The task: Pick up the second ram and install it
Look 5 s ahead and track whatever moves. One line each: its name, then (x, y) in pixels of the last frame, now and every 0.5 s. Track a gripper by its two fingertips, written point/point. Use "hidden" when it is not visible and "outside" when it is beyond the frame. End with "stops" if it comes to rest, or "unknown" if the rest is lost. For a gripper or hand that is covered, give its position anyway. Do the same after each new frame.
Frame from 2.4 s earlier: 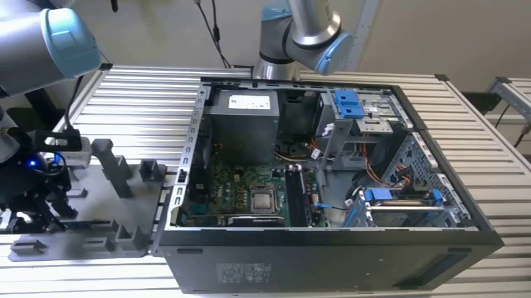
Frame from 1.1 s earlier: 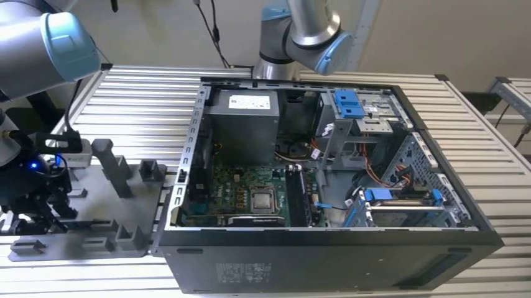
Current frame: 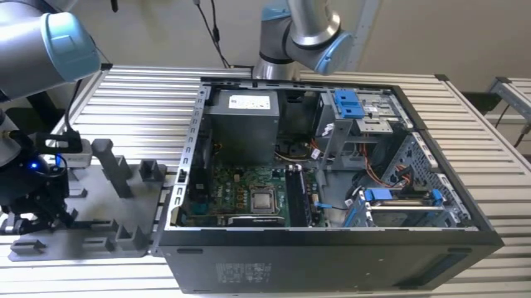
RAM stick: (71, 225) (71, 225) (71, 225) (71, 225) (71, 225) (70, 224) (68, 222) (66, 220) (65, 218) stops
gripper: (67, 229)/(66, 231) (67, 229)/(66, 231) (67, 229)/(66, 231) (67, 229)/(66, 231) (67, 229)/(66, 231) (67, 228)/(66, 230) (64, 226)/(63, 228) (61, 223)/(60, 225) (59, 221)/(58, 223) (58, 220)/(57, 222) (56, 218)/(55, 220)

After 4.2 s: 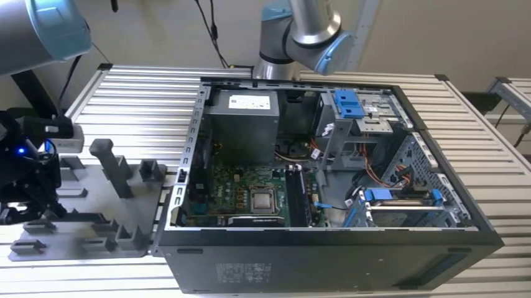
RAM stick: (64, 217) (63, 216) (62, 214) (61, 213) (59, 211) (57, 209) (55, 207) (53, 205) (51, 202) (49, 200) (46, 197)
gripper: (59, 221)/(58, 223) (57, 219)/(56, 221) (55, 217)/(54, 219) (54, 216)/(53, 218) (52, 214)/(51, 217) (51, 213)/(50, 215) (49, 211)/(48, 214) (47, 209)/(45, 211) (44, 206)/(43, 208) (41, 203)/(40, 206) (39, 201)/(38, 203)

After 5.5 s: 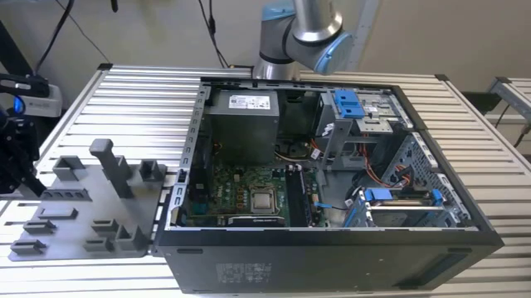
RAM stick: (44, 195) (42, 192) (39, 190) (36, 187) (33, 183) (30, 180) (26, 176) (23, 172) (20, 169) (16, 165) (13, 161)
gripper: (37, 199)/(35, 201) (34, 196)/(32, 198) (31, 193)/(30, 196) (29, 191)/(27, 193) (26, 188)/(24, 190) (22, 184)/(20, 186) (18, 180)/(16, 182) (14, 176)/(13, 179) (11, 173)/(9, 175) (7, 169)/(5, 172) (4, 166)/(2, 168)

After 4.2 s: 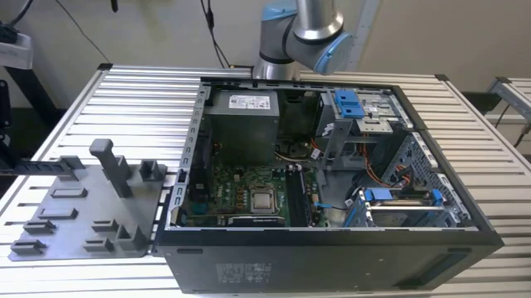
RAM stick: (18, 167) (15, 163) (12, 159) (8, 155) (5, 151) (2, 148) (0, 145) (0, 141) (0, 137) (0, 134) (0, 130)
gripper: (9, 171)/(7, 174) (6, 168)/(4, 170) (2, 165)/(0, 167) outside outside outside outside outside outside outside outside

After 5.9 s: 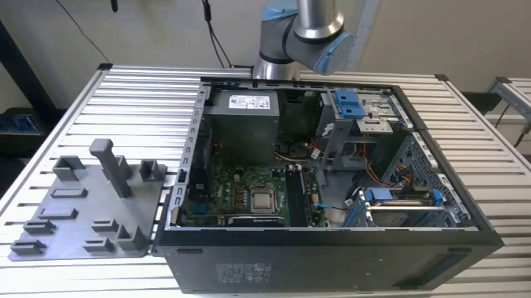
RAM stick: (0, 123) (0, 123) (0, 123) (0, 123) (0, 123) (3, 123) (8, 123) (15, 123) (22, 123) (29, 123) (38, 123)
gripper: outside outside outside outside outside outside outside (4, 125)/(2, 128) (12, 125)/(10, 128) (19, 125)/(17, 127) (28, 125)/(26, 127)

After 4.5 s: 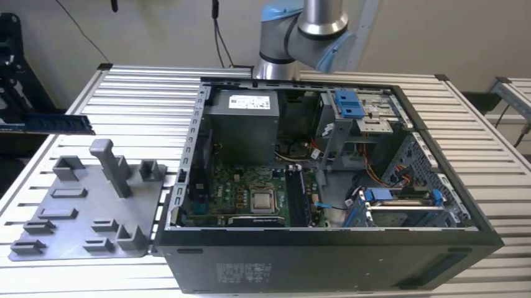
RAM stick: (29, 123) (38, 123) (46, 123) (55, 123) (64, 123) (74, 123) (84, 123) (96, 123) (108, 123) (118, 123) (129, 123)
gripper: (19, 125)/(17, 127) (28, 125)/(26, 127) (38, 125)/(36, 127) (48, 125)/(47, 127) (59, 124)/(57, 127) (69, 124)/(67, 127) (79, 124)/(78, 126) (90, 124)/(89, 126) (102, 124)/(101, 126) (113, 124)/(112, 126) (124, 123)/(123, 126)

